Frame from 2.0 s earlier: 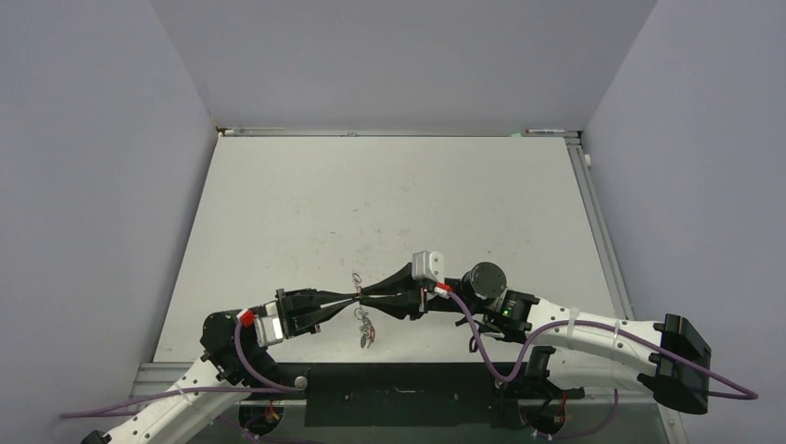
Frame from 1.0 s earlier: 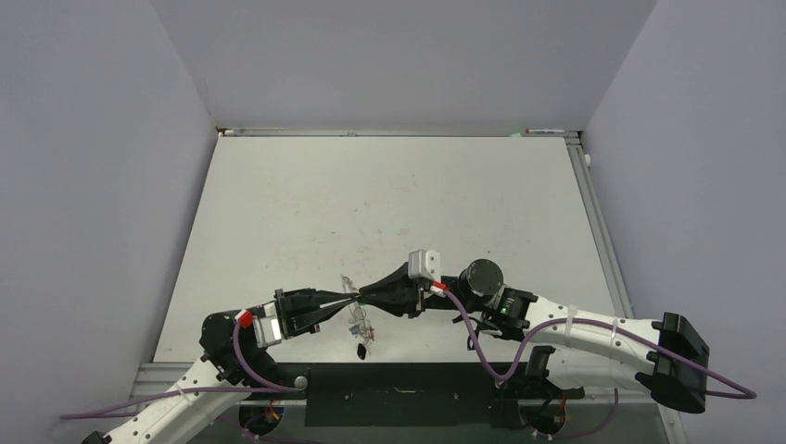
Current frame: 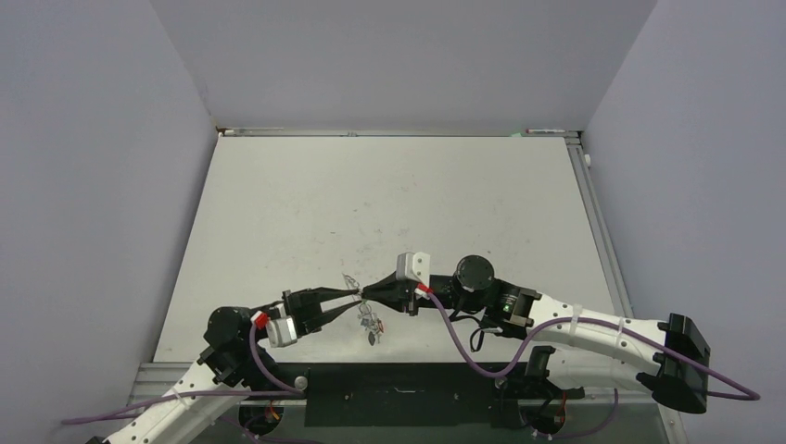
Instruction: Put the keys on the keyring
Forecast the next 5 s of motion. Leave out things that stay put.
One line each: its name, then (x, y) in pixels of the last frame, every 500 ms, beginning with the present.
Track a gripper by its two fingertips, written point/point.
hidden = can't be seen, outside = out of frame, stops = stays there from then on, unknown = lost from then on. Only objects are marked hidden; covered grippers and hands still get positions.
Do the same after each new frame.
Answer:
metal keyring with tagged keys: (366, 310) (371, 306) (379, 302) (384, 299) (383, 301) (383, 303) (383, 305) stops
robot's left gripper: (358, 290)/(361, 299) (353, 283)/(356, 294) (357, 264)/(366, 313) (374, 278)/(380, 310) (376, 274)/(381, 296) (380, 279)/(382, 291) (383, 282)/(385, 292) (385, 285)/(386, 292) stops
robot's right gripper: (362, 293)/(363, 289) (371, 289)/(371, 284) (380, 284)/(380, 279) (387, 282)/(387, 278) (388, 287)/(388, 282) (387, 289)/(387, 285) (386, 291)/(387, 286) (387, 292)/(387, 287) (387, 291)/(387, 287) (387, 295)/(388, 283) (403, 290)/(409, 263)

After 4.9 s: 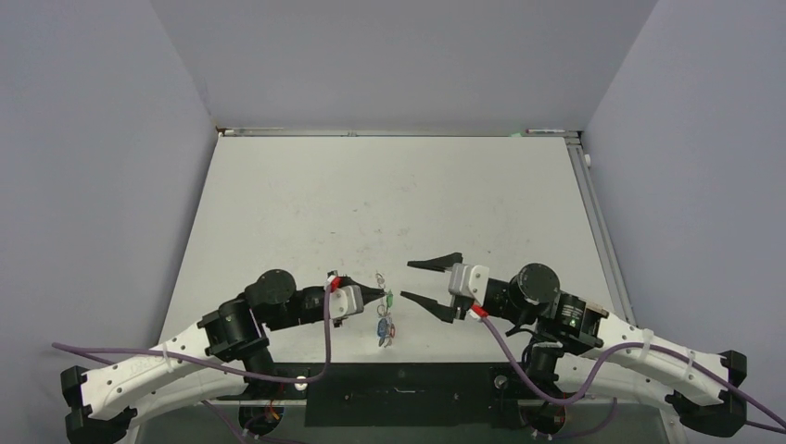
metal keyring with tagged keys: (383, 312) (381, 310) (379, 309) (377, 308) (376, 319) (371, 334) (373, 331) (375, 327) (372, 325) (371, 323) (371, 317)
key with green tag: (389, 299) (387, 295) (384, 290) (382, 286) (381, 303) (378, 319) (379, 319) (379, 312) (377, 308) stops
robot's left gripper: (383, 291)/(384, 294) (380, 286)/(381, 289) (374, 286)/(375, 289) (373, 283)/(374, 287) (372, 291)/(372, 295) (370, 314)/(370, 318) (371, 313)/(371, 317) (374, 308)/(374, 312) (373, 305)/(373, 309) (374, 298)/(375, 309) (358, 285)/(362, 310)
robot's right gripper: (400, 290)/(406, 264) (394, 290)/(398, 272) (384, 292)/(385, 286) (377, 296)/(378, 290) (393, 296)/(396, 276) (384, 313)/(383, 294) (381, 320)/(378, 305) (377, 315)/(375, 303) (374, 309)/(373, 303) stops

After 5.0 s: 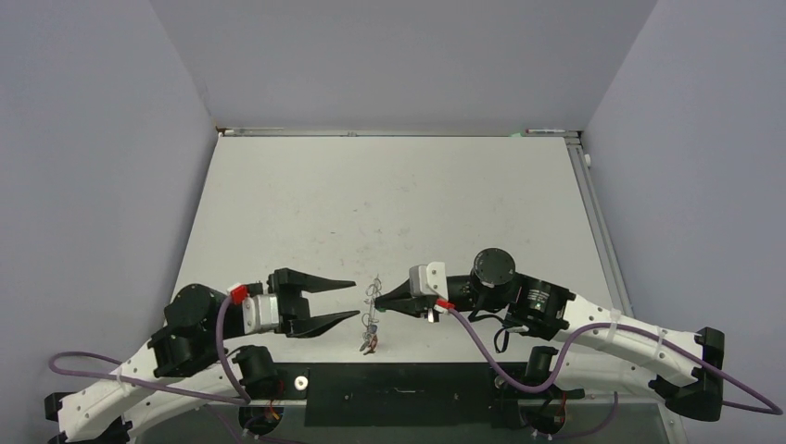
robot's left gripper: (355, 284)/(359, 309) (368, 296)/(369, 309) (378, 300)/(378, 313) (378, 298)/(378, 315) (378, 300)/(379, 310) (380, 303)/(380, 307) (378, 307)/(378, 310) (382, 304)/(382, 308) stops
robot's right gripper: (375, 304)/(375, 300) (381, 307)/(381, 302) (382, 308)/(381, 303) (381, 308)/(380, 303) (381, 308)/(380, 303) (381, 308)/(381, 304) (393, 309)/(394, 278) (388, 307)/(388, 296) (390, 307)/(390, 300) (389, 313)/(388, 298) (384, 313)/(383, 302)

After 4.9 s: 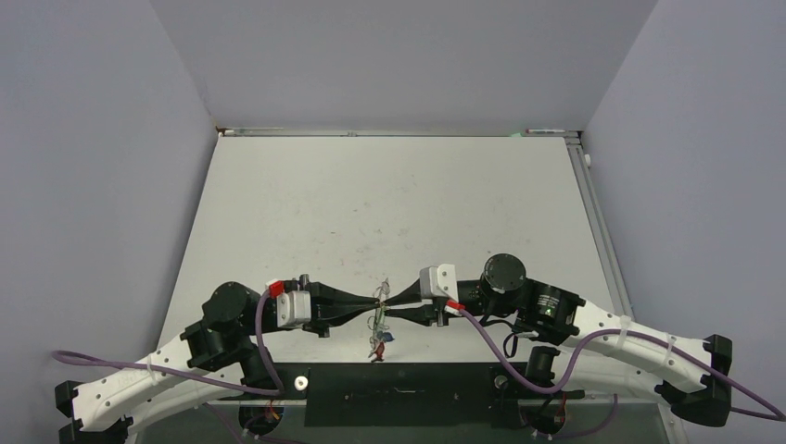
robot's right gripper: (384, 312)/(383, 303) (386, 314)/(385, 300) (385, 309)/(385, 304) (378, 307)/(377, 302) (379, 314)/(378, 294) (380, 307)/(380, 286) (375, 306)/(374, 289) stops

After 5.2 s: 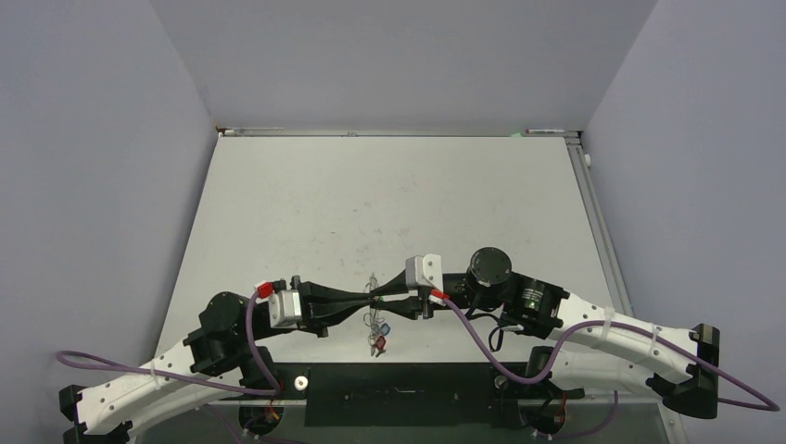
key with green tag: (376, 300) (375, 302) (378, 310) (385, 309) stops
robot's left gripper: (373, 294)/(374, 298) (373, 293)/(374, 297) (361, 282)/(368, 309) (336, 269)/(348, 297) (331, 270)/(346, 321) (357, 295)/(360, 325) (373, 297)/(374, 318) (378, 298)/(379, 314) stops
robot's right gripper: (370, 304)/(370, 292) (370, 301)/(370, 296) (372, 306)/(372, 300) (378, 303)/(378, 298) (380, 306)/(379, 302) (380, 312)/(380, 308) stops

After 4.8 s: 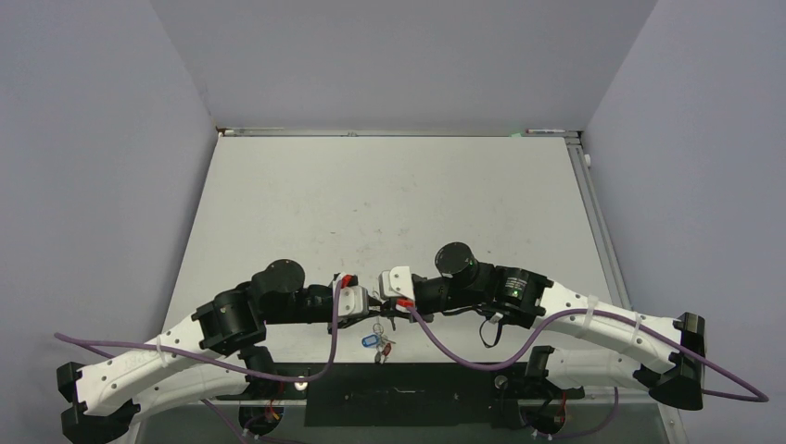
metal keyring with tagged keys: (377, 329) (378, 329) (379, 326) (379, 325) (372, 317) (373, 318) (374, 320) (376, 321) (373, 317) stops
key with green tag: (388, 314) (388, 314) (389, 313) (388, 312) (380, 303) (378, 303) (376, 302) (375, 302) (373, 299) (371, 296) (368, 288)
robot's left gripper: (381, 304)/(382, 312) (382, 302)/(383, 310) (382, 301)/(383, 310) (382, 304)/(383, 308) (374, 295)/(374, 299) (372, 291)/(372, 295) (369, 290)/(369, 293) (368, 288)/(369, 292) (368, 289)/(369, 293) (368, 286)/(368, 289) (363, 275)/(364, 278)
robot's right gripper: (380, 313)/(380, 309) (380, 313)/(380, 309) (381, 313)/(380, 308) (381, 312)/(380, 307) (387, 315)/(386, 283) (384, 303)/(385, 280) (378, 298)/(378, 283) (377, 302)/(377, 285) (373, 298)/(374, 291) (371, 295)/(371, 291) (367, 287)/(367, 282)

